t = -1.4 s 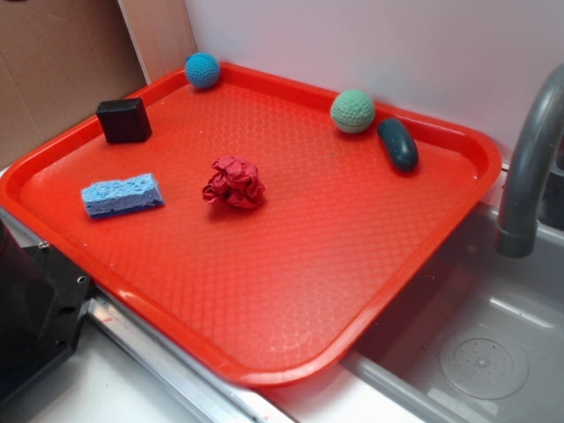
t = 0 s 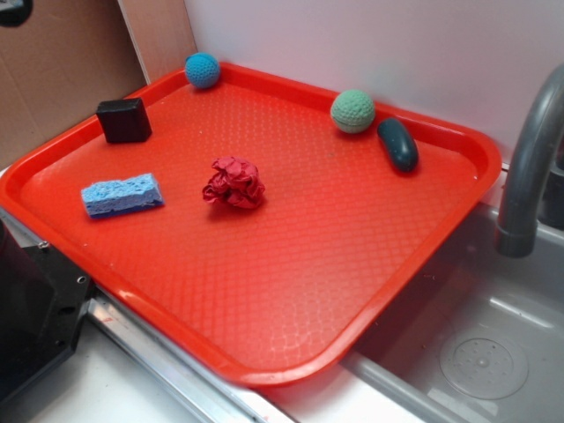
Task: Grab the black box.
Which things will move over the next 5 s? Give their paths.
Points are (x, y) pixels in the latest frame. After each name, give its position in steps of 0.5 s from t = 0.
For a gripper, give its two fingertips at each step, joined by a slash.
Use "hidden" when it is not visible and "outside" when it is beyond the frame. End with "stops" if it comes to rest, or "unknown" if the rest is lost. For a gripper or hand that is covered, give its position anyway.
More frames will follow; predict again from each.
robot's right gripper: outside/(22, 23) outside/(109, 15) (117, 38)/(141, 64) (116, 47)/(129, 79) (91, 91)/(95, 123) (71, 64)/(75, 96) (87, 65)/(90, 97) (100, 72)/(103, 102) (121, 98)/(121, 129) (134, 122)/(133, 152) (143, 133)/(143, 154)

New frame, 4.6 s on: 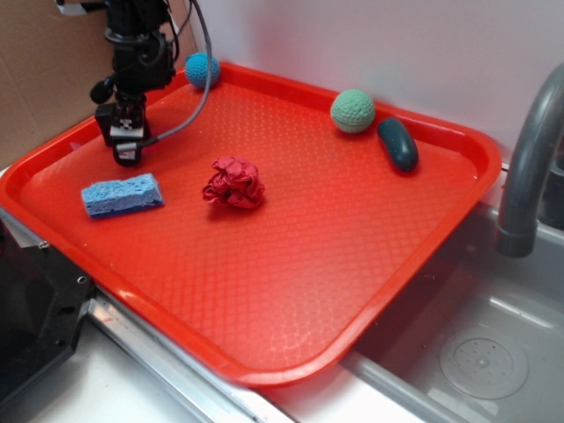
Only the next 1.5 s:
black box: (123, 124) (125, 123) (123, 120) (112, 63)
robot's right gripper: (137, 126)/(135, 156) (144, 133)/(145, 152) (140, 131)/(142, 150) (121, 77)/(134, 99)

